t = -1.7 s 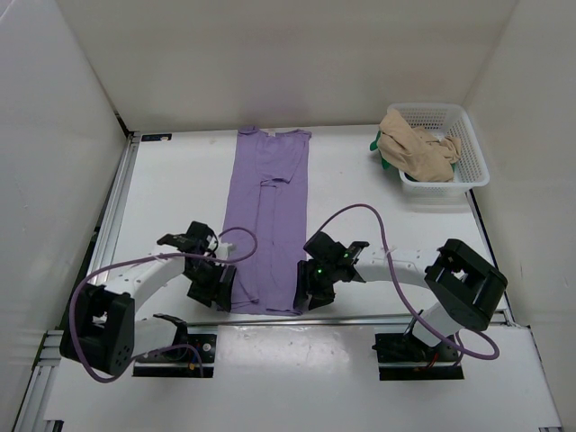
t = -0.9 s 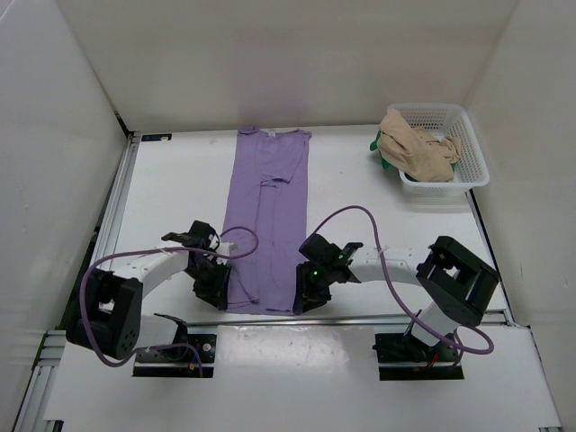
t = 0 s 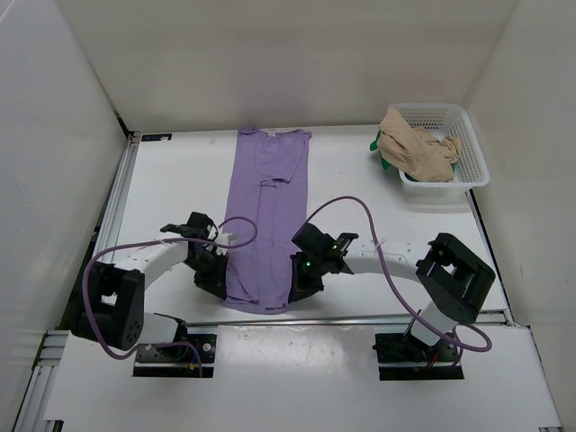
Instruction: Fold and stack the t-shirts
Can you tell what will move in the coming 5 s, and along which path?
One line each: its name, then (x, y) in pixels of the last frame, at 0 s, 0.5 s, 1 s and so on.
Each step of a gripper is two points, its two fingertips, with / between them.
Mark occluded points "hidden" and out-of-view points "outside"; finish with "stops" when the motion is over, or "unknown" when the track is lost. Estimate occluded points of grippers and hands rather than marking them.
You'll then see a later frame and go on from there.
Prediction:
purple t-shirt: (267, 222) (267, 192) (267, 187) (267, 186) (267, 185) (269, 187) (276, 214) (280, 229) stops
robot's left gripper: (225, 296)/(225, 296) (224, 214)/(224, 214) (231, 192)/(231, 192) (220, 179)/(231, 177) (217, 236)/(231, 232) (229, 230)/(229, 230) (231, 266)/(231, 266) (247, 237)/(270, 256) (263, 232)/(283, 251) (255, 206)/(278, 221) (233, 196)/(258, 205)
robot's right gripper: (290, 299)/(290, 299) (293, 216)/(293, 216) (300, 197)/(300, 197) (308, 187)/(319, 192) (291, 234)/(309, 241) (300, 234)/(300, 234) (315, 269)/(315, 269) (319, 291)/(322, 291) (319, 292)/(321, 293) (320, 293)/(322, 294) (315, 290)/(325, 294)

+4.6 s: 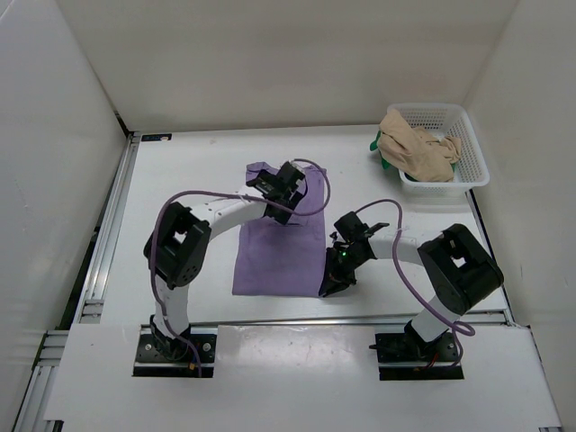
robot's left gripper: (253, 200)/(276, 214) (223, 197)/(249, 205) (225, 282)/(240, 288) (228, 289)/(242, 291) (239, 288)/(239, 288) (234, 280)/(234, 280) (232, 259)/(232, 259) (233, 217)/(233, 217) (232, 204)/(232, 204) (219, 185)/(233, 182) (244, 189)/(248, 190)
robot's right gripper: (320, 293)/(322, 294) (313, 289)/(326, 294) (312, 287)/(328, 293) (314, 287)/(328, 293) (322, 292)/(324, 293) (324, 281)/(324, 281) (328, 260)/(328, 260) (325, 215)/(325, 215) (319, 201)/(319, 201) (315, 184)/(327, 191) (304, 195)/(304, 195)

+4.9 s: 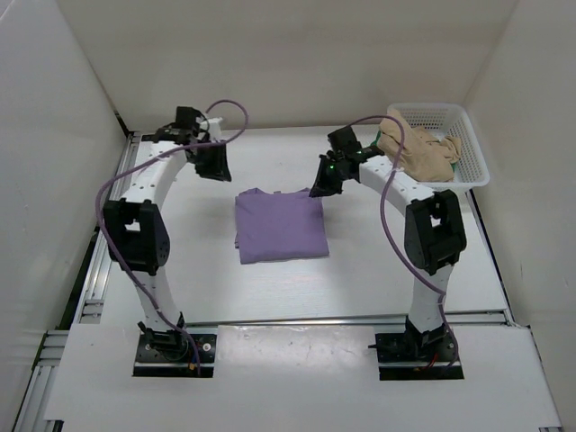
purple t-shirt: (281, 226) (281, 226) (281, 226) (281, 226) (279, 224) (273, 220) (222, 196) (174, 174) (166, 169) stops
robot's left gripper: (226, 180)/(232, 180) (239, 200)/(246, 200) (220, 192)/(244, 195) (226, 231)/(248, 232) (242, 238)/(247, 238) (236, 227)/(236, 227) (182, 191)/(182, 191) (134, 175)/(134, 175) (125, 176)/(133, 173) (113, 141)/(138, 135) (157, 166)/(162, 165)
robot's right gripper: (312, 195)/(312, 195) (314, 197)/(314, 197) (320, 197)/(333, 202) (322, 236)/(331, 240) (320, 239)/(330, 244) (331, 232)/(342, 236) (352, 216)/(365, 221) (359, 218)/(373, 222) (362, 219)/(376, 223) (361, 225)/(376, 230) (361, 227)/(376, 232)

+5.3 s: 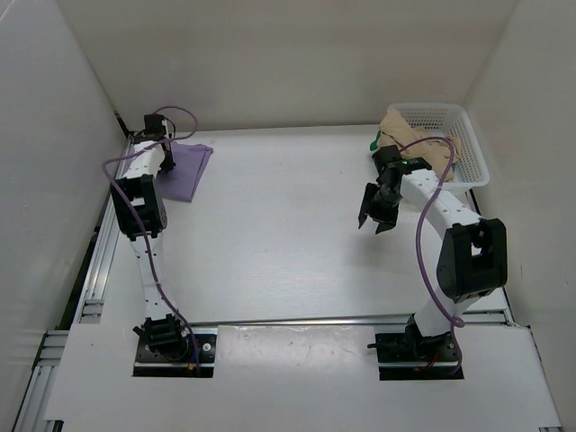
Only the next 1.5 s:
purple t-shirt: (167, 170) (167, 158) (171, 154) (171, 154)
robot's left gripper: (160, 172)/(166, 171) (158, 158)/(169, 156) (151, 159)/(175, 155) (133, 137)/(164, 132)
robot's right gripper: (360, 227)/(376, 232) (362, 226)/(377, 231) (368, 162)/(393, 170) (385, 142)/(406, 149)

